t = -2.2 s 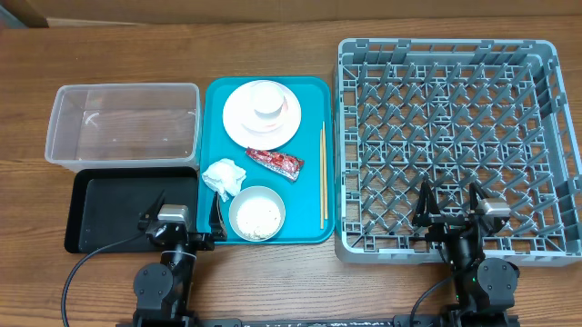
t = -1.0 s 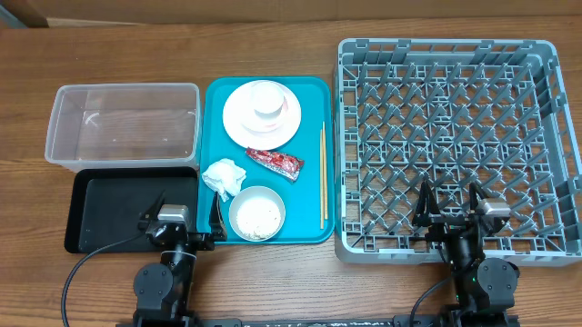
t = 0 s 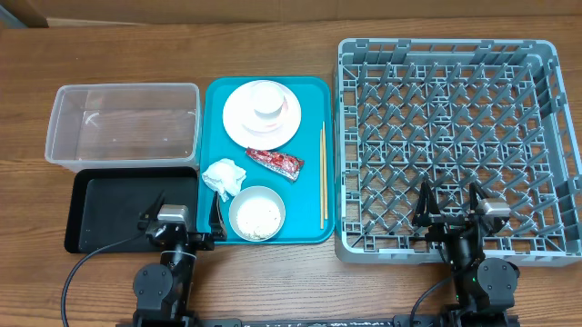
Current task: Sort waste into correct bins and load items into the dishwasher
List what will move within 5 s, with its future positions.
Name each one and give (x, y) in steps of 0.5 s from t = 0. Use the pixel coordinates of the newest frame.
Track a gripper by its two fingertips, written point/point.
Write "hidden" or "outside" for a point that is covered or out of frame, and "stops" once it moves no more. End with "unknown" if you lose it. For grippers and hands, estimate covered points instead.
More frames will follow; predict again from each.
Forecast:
crumpled white napkin: (224, 178) (224, 178) (224, 178) (224, 178) (224, 178) (224, 178) (224, 178) (224, 178) hidden hidden (221, 158)
robot's left gripper: (167, 191)/(215, 193) (190, 194)/(232, 201) (176, 192)/(224, 187) (218, 175)/(218, 175) (203, 182)/(229, 173) (207, 193)/(232, 177) (212, 184)/(237, 167) (206, 187)/(234, 167) (208, 190)/(233, 168) (220, 187)/(227, 181) (231, 155)/(231, 155)

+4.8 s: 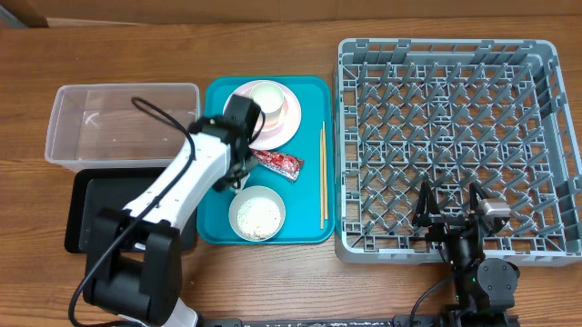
crumpled white napkin: (229, 174) (209, 134) (156, 134) (155, 133) (153, 132) (152, 132) (152, 132) (152, 132) (152, 132) (152, 132) hidden
robot's left gripper: (230, 175)/(230, 175) (206, 130)/(207, 129) (147, 133)/(149, 132) (138, 148)/(167, 128) (188, 127)/(211, 113) (271, 143)/(294, 135) (273, 160)/(302, 146) (267, 170)/(294, 155) (276, 170)/(287, 165) (265, 145)/(266, 145) (167, 123)/(169, 121)

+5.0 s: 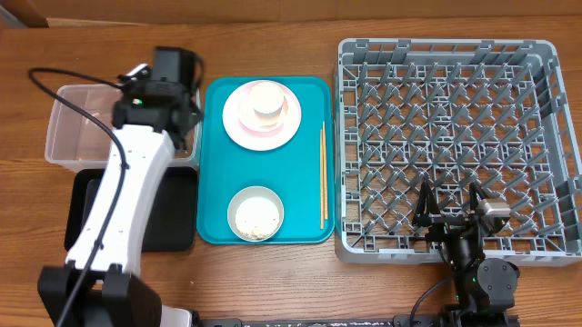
robot's left gripper: (167, 123)/(169, 121) (151, 141)/(188, 118) (231, 175)/(232, 175) (302, 217)/(304, 218) (304, 221)/(315, 224) (288, 221)/(299, 223) (279, 216)/(288, 218) (275, 220)/(285, 221) (275, 223)/(283, 224) (277, 223)/(282, 224) (274, 220)/(275, 220)

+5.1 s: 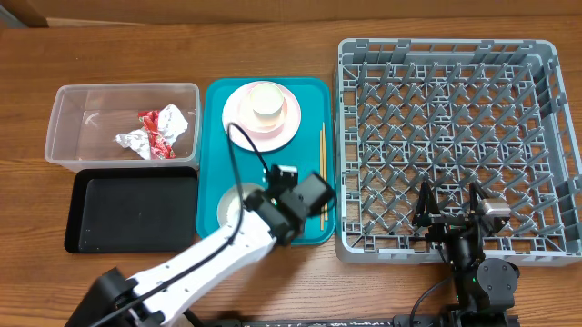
white bowl: (246, 211) (184, 184) (148, 187) (135, 174) (107, 176) (114, 180) (139, 174) (191, 153) (218, 167) (229, 185) (233, 197)
white rice: (247, 214) (185, 188) (143, 200) (140, 216) (130, 216) stops
robot's left gripper: (273, 215)/(273, 215) (212, 174)/(212, 174) (152, 173)/(152, 173) (128, 167)/(128, 167) (96, 172)/(96, 172) (100, 175)/(100, 175) (122, 181)/(122, 181) (182, 156)/(182, 156) (240, 167)/(240, 167) (258, 191)/(259, 191) (239, 193)/(260, 193)

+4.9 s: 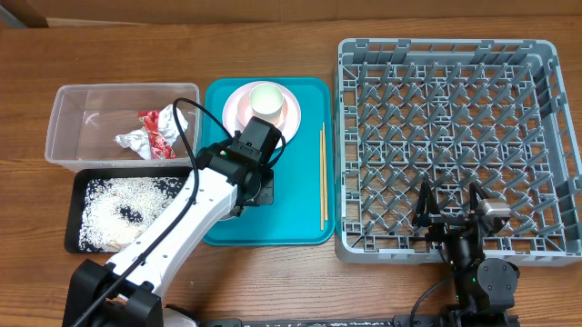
robot's left gripper: (248, 192)/(252, 192) (225, 189)/(271, 190) (132, 145)/(180, 123) (112, 150)/(159, 124) stops
robot's right gripper: (423, 183)/(471, 181) (423, 183)/(470, 181) (424, 183)/(471, 181) (423, 183)/(471, 181) (414, 186)/(456, 180) (390, 218)/(416, 203) (427, 144)/(466, 156) (338, 176)/(338, 176) (293, 195)/(321, 195) (296, 186)/(320, 185) (301, 192)/(328, 191)

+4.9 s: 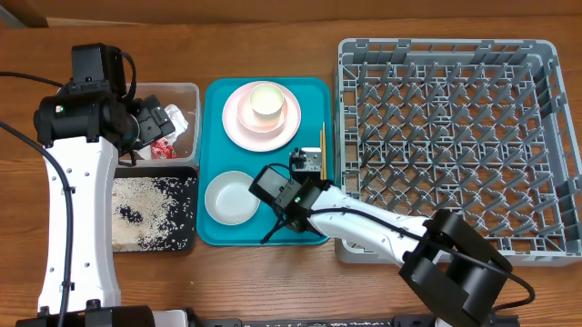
wooden chopstick: (321, 179) (321, 179) (321, 179) (318, 179) (307, 174) (315, 156) (360, 144) (373, 148) (369, 156) stops
robot's right gripper: (301, 190)/(327, 189) (295, 197)/(332, 194) (301, 197)/(328, 195) (300, 197)/(328, 196) (309, 198)/(309, 198) (310, 157)/(311, 157) (382, 151)/(382, 151) (372, 161)/(387, 160) (310, 151)/(324, 151) (287, 187)/(308, 183) (304, 187)/(325, 184)

